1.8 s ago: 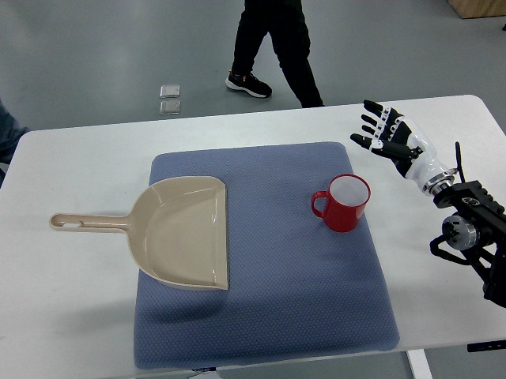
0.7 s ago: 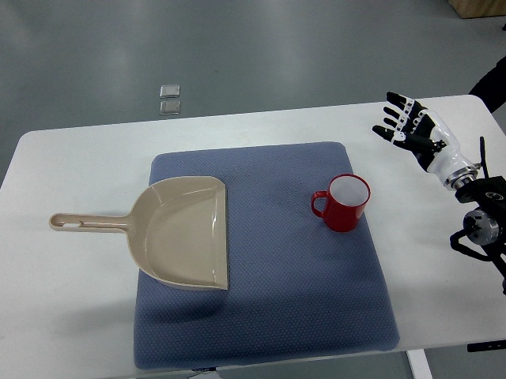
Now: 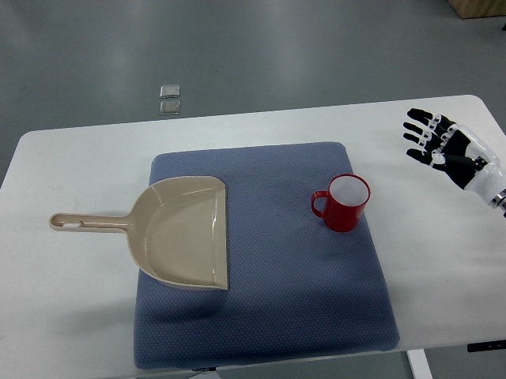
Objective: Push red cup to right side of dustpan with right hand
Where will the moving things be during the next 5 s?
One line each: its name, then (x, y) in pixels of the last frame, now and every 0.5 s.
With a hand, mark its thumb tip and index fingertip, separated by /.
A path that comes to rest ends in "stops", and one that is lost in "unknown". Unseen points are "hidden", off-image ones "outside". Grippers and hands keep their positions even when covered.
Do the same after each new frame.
right robot hand: (407, 152)/(409, 112) (373, 183)/(364, 136) (360, 194)/(350, 146) (352, 201)/(343, 153) (342, 208)/(333, 159) (337, 212)/(329, 164) (334, 216)/(328, 168) (334, 216)/(329, 170) (335, 213)/(331, 167) (334, 213)/(330, 167) (330, 218)/(326, 171)

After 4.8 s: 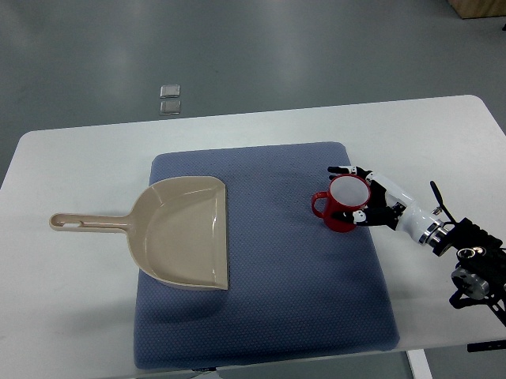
red cup: (343, 203) (340, 205) (338, 207) (331, 208) (325, 210) (319, 212) (311, 214) (298, 218) (283, 221) (274, 223) (269, 225)
right robot hand: (332, 216)/(328, 169) (327, 221)/(323, 174) (324, 224)/(320, 178) (318, 224)/(315, 179) (313, 223)/(310, 179) (307, 223)/(306, 179) (300, 224)/(298, 180) (288, 228)/(286, 184) (275, 230)/(273, 185) (265, 230)/(265, 185) (259, 233)/(258, 188)

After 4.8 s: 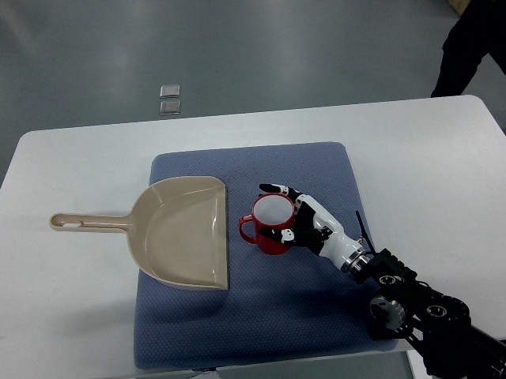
red cup: (270, 224) (267, 226) (265, 227) (262, 228) (257, 230) (251, 234) (243, 239) (240, 240) stops
right robot hand: (260, 231)/(259, 186) (256, 236)/(256, 190) (254, 240)/(253, 194) (251, 243)/(250, 197) (247, 244)/(245, 197) (241, 249)/(238, 201) (234, 254)/(231, 205) (230, 255)/(226, 205) stops

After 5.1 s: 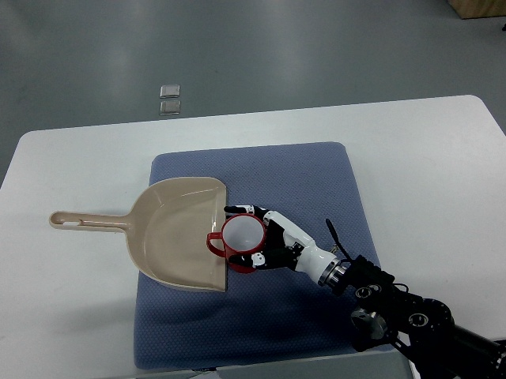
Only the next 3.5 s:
right robot hand: (229, 259)/(225, 208) (231, 258)/(226, 208) (233, 257)/(228, 207) (239, 257)/(233, 207) (241, 258)/(234, 208) (247, 258)/(240, 207) (254, 256)/(246, 205) (270, 251)/(261, 200)

